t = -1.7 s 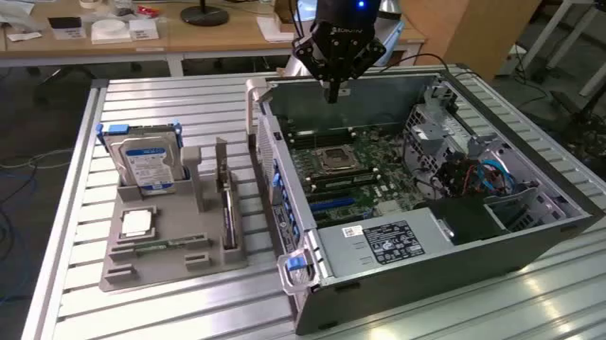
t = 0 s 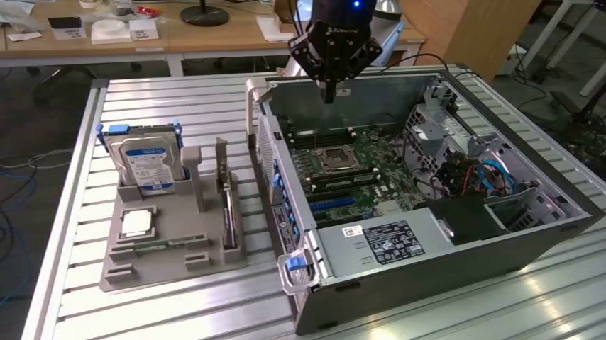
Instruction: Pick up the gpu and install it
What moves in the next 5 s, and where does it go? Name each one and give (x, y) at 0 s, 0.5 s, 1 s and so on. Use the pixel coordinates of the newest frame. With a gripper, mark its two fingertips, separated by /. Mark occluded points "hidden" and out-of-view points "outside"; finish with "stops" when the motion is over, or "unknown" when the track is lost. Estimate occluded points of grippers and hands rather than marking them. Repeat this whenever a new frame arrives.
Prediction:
gripper: (325, 100)/(325, 100) (321, 101)/(320, 101) (314, 101)/(314, 101) (304, 102)/(303, 102) (292, 104)/(292, 104) (284, 104)/(284, 104) (277, 105)/(277, 105) (267, 106)/(267, 106) (254, 107)/(254, 107) (241, 108)/(241, 108) (233, 109)/(232, 109)

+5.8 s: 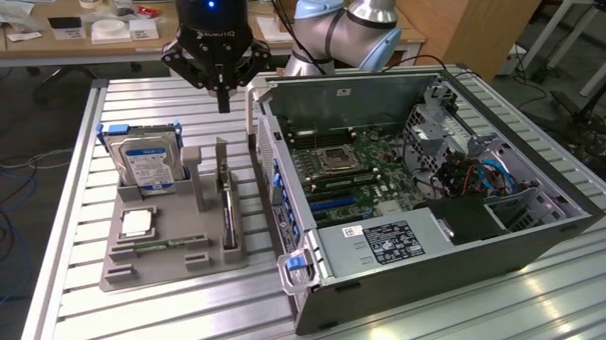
gripper: (224, 110)/(224, 110) (223, 110)/(223, 110) (223, 110)/(222, 110) (223, 112)/(222, 112) (223, 116)/(223, 116) (224, 122)/(224, 122) (225, 128)/(225, 128) (225, 133)/(225, 133) (224, 137)/(224, 137) (221, 139)/(221, 139) (220, 142)/(220, 142)

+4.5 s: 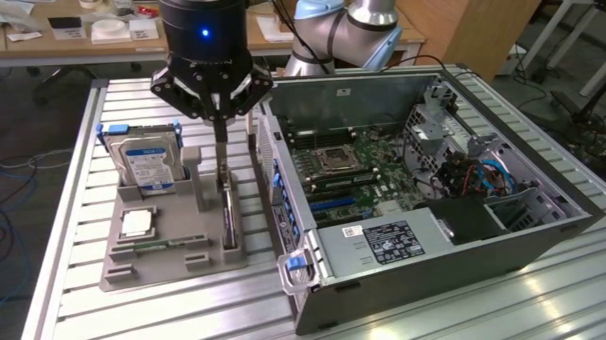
gripper: (221, 139)/(221, 139) (220, 142)/(220, 142) (220, 143)/(220, 143) (220, 143)/(220, 143) (220, 143)/(220, 143) (227, 142)/(213, 143) (233, 141)/(207, 143) (232, 141)/(207, 143) (233, 144)/(207, 146) (233, 149)/(208, 151) (233, 154)/(209, 156)

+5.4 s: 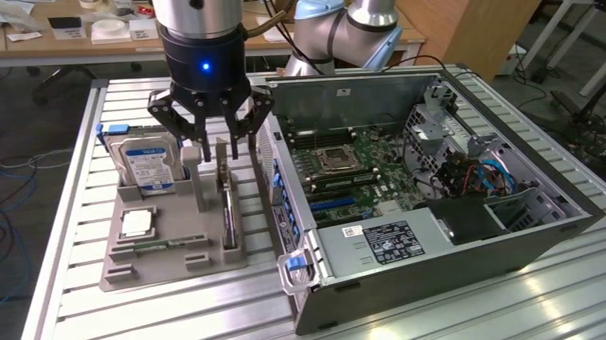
gripper: (234, 156)/(209, 158) (234, 156)/(209, 158) (234, 158)/(209, 160) (234, 162)/(210, 164) (234, 166)/(210, 168) (234, 169)/(211, 171) stops

